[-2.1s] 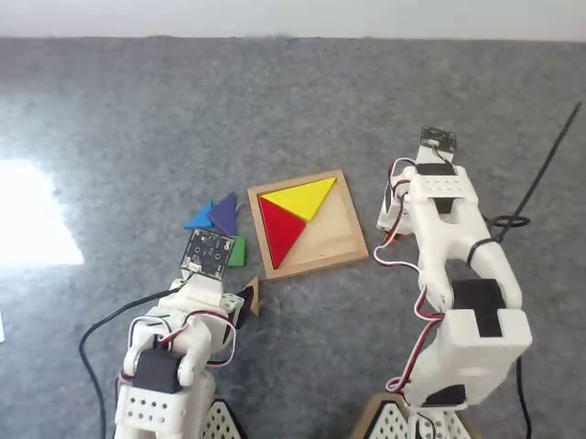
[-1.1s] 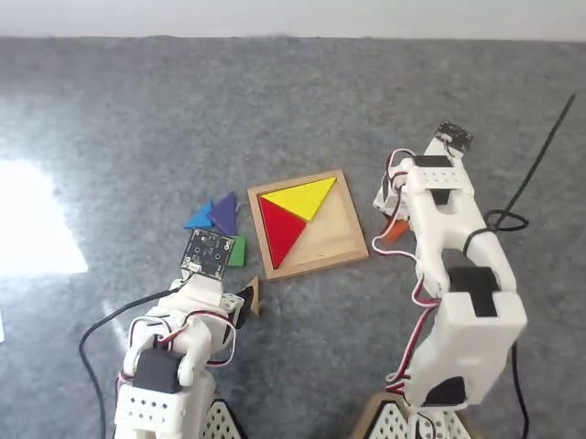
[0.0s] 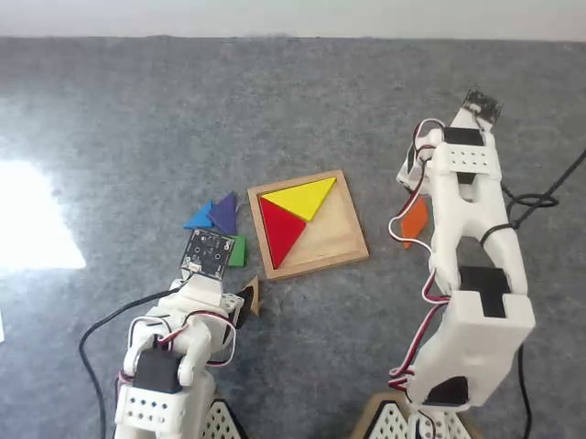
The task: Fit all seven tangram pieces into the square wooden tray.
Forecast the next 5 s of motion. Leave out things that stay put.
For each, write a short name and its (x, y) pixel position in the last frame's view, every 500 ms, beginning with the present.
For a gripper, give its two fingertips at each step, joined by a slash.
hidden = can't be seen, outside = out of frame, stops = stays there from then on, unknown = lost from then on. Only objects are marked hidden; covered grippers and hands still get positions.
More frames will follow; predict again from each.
orange parallelogram: (414, 219) (415, 221) (426, 226) (443, 229) (443, 230) (442, 229) (442, 229) (432, 227) (379, 212) (336, 200) (335, 204)
right gripper: (409, 190)/(435, 209) (383, 204)/(414, 212) (404, 216)/(435, 227) (435, 224)/(461, 234) (425, 226)/(452, 235) (417, 228)/(449, 236) (428, 227)/(453, 237) (417, 228)/(443, 234) (364, 218)/(390, 217) (322, 211)/(347, 204) (322, 208)/(347, 202)

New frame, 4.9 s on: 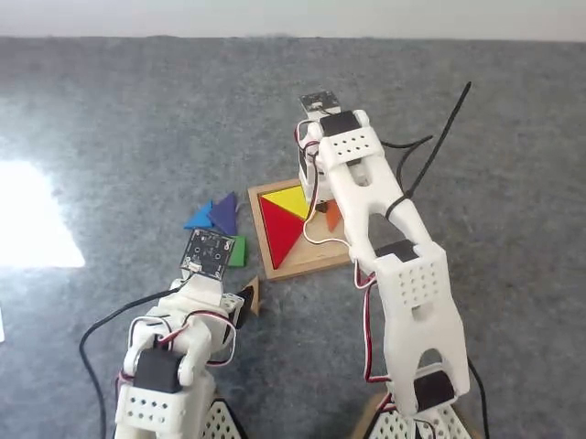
left gripper: (220, 284)/(252, 287) (220, 284)/(252, 287) (220, 284)/(252, 287) (220, 284)/(252, 287) (220, 284)/(252, 287) (220, 284)/(252, 287) (220, 284)/(252, 287) (220, 284)/(252, 287) (220, 284)/(252, 287) (220, 283)/(252, 286) (208, 272)/(240, 273)
right gripper: (322, 211)/(347, 205) (319, 194)/(349, 189) (334, 190)/(363, 187) (331, 185)/(361, 182) (328, 180)/(358, 177) (326, 178)/(356, 175) (331, 180)/(362, 177) (348, 158)/(380, 154) (376, 204)/(410, 201) (425, 280)/(455, 281) (429, 303)/(457, 306)

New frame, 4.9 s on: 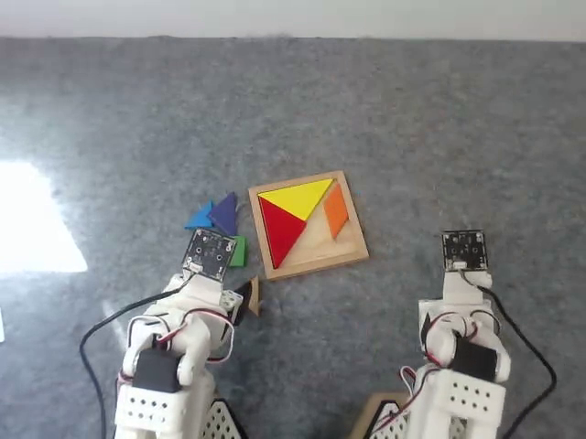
small tan triangle: (251, 295) (251, 295) (251, 295) (251, 295) (250, 296) (246, 298) (240, 291) (257, 242) (310, 219) (319, 219) (320, 223)
left gripper: (219, 279)/(251, 282) (163, 242)/(199, 238) (206, 272)/(239, 283) (229, 287)/(262, 304) (233, 290)/(265, 307) (231, 292)/(258, 308) (229, 284)/(250, 297) (246, 236)/(269, 244) (298, 212)/(321, 216) (308, 213)/(330, 217) (311, 216)/(336, 221)

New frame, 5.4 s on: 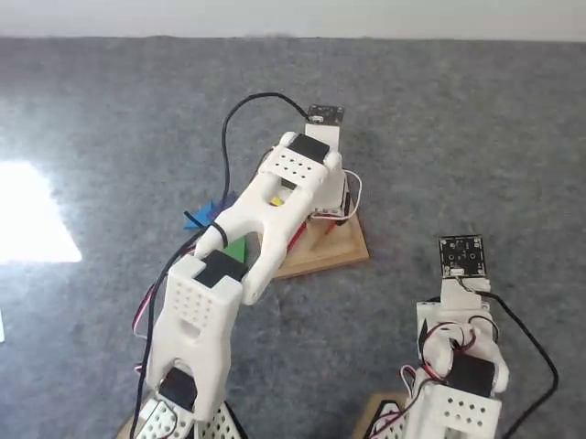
small tan triangle: (317, 229) (317, 229) (317, 229) hidden hidden hidden (318, 224) (320, 220) (321, 218) stops
left gripper: (309, 218)/(339, 225) (301, 197)/(330, 201) (304, 223)/(331, 236) (319, 241)/(344, 260) (322, 245)/(347, 264) (306, 244)/(329, 263) (296, 232)/(318, 250) (277, 223)/(300, 239) (238, 224)/(263, 236) (199, 225)/(226, 232) (192, 233)/(222, 239)

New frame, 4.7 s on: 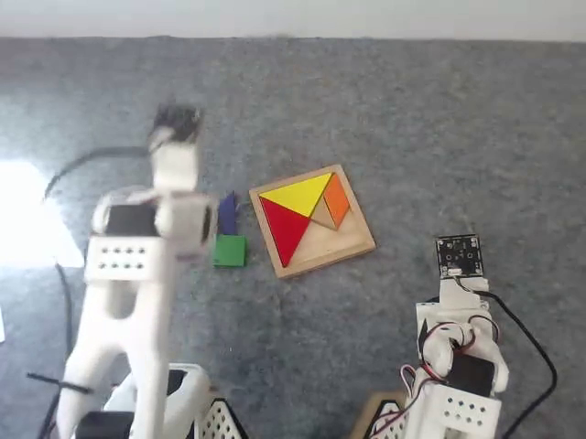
green square: (230, 252) (228, 248) (227, 244) (231, 239) (234, 240) (234, 242) (236, 244) (245, 240) hidden hidden hidden
left gripper: (183, 225)/(211, 230) (197, 238)/(229, 245) (210, 246)/(245, 253) (214, 233)/(250, 239) (219, 232)/(255, 239) (217, 238)/(252, 247) (220, 241)/(252, 254) (230, 234)/(262, 244) (272, 227)/(302, 242) (300, 225)/(331, 241) (304, 229)/(336, 243)

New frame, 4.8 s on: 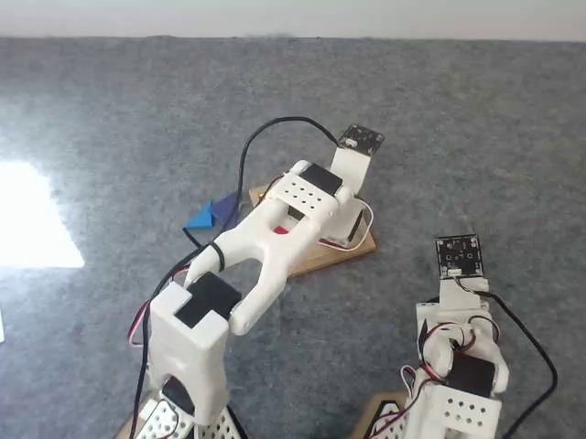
left gripper: (306, 229)/(336, 242) (302, 229)/(335, 243) (282, 214)/(314, 225) (273, 226)/(304, 238) (273, 230)/(304, 242) (289, 230)/(318, 245) (283, 232)/(311, 247) (239, 215)/(270, 225) (195, 198)/(228, 203) (199, 201)/(233, 207) (202, 203)/(237, 212)

